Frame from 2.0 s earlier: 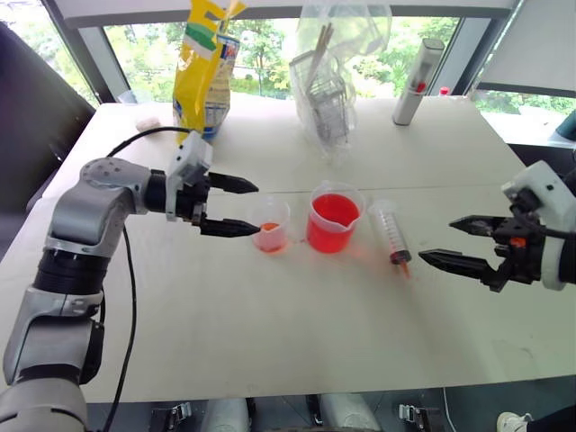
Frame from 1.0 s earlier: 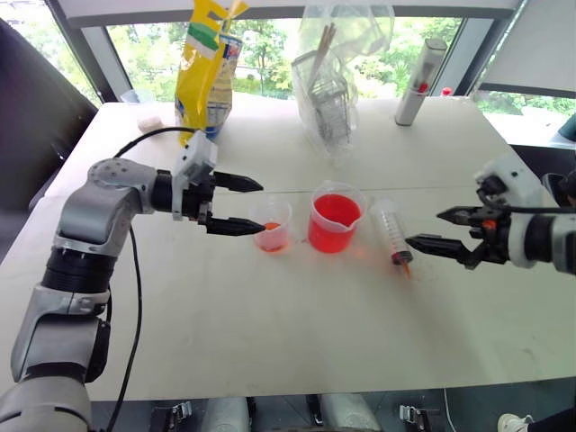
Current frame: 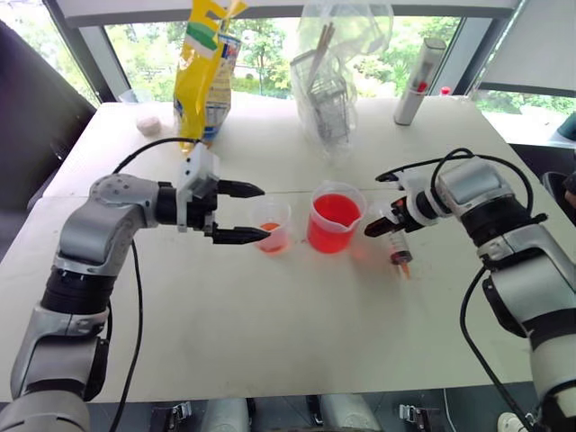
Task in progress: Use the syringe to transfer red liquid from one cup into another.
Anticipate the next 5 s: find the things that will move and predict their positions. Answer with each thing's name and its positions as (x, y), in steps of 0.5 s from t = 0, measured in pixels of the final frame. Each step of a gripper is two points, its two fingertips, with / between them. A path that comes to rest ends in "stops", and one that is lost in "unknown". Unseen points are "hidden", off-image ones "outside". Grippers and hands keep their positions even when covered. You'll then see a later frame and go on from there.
clear plastic syringe: (392, 231) (400, 237) (408, 105) (349, 142) (337, 173) (335, 176) (337, 176) (339, 174) (339, 172) (338, 170) (330, 169)
left gripper: (265, 193)/(271, 234) (266, 178)/(273, 220) (279, 149)/(284, 188) (294, 131)/(299, 172) (328, 108)/(337, 148) (339, 118)/(347, 143) (343, 129)/(348, 134) (344, 120)/(351, 128) (341, 108)/(350, 123) (339, 95)/(349, 117) (313, 70)/(328, 106)
right gripper: (364, 233)/(380, 221) (379, 238)/(392, 224) (384, 107)/(418, 92) (330, 142)/(362, 131) (320, 171)/(347, 163) (317, 176)/(345, 167) (319, 177)/(346, 168) (321, 176)/(349, 167) (320, 177)/(348, 167) (319, 179)/(347, 168) (312, 185)/(339, 173)

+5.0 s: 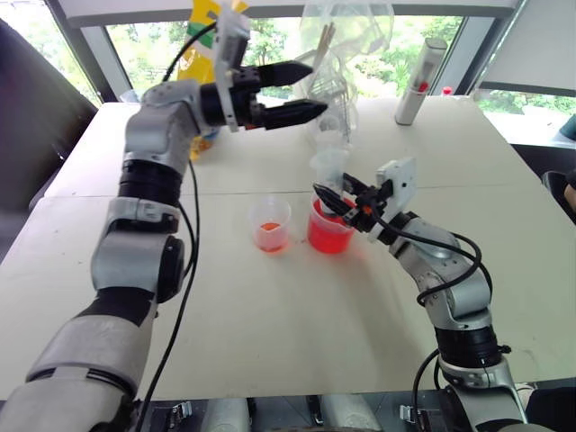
clear plastic syringe: (330, 169) (320, 123) (267, 127) (269, 152) (271, 159) (268, 164) (266, 166) (264, 175) (268, 154) (267, 157) (380, 97)
left gripper: (313, 70)/(328, 106) (258, 95)/(275, 128) (229, 82)/(248, 115) (232, 67)/(246, 102) (265, 90)/(271, 106) (275, 112)/(277, 118) (275, 117)/(277, 123) (274, 128)/(275, 134) (263, 112)/(281, 143) (226, 162)/(234, 195) (242, 171)/(248, 210)
right gripper: (312, 185)/(339, 173) (300, 140)/(329, 124) (248, 144)/(277, 129) (251, 166)/(277, 151) (253, 172)/(278, 157) (251, 176)/(275, 162) (248, 172)/(273, 158) (245, 179)/(270, 166) (251, 158)/(276, 144) (248, 159)/(275, 147) (361, 97)/(391, 88)

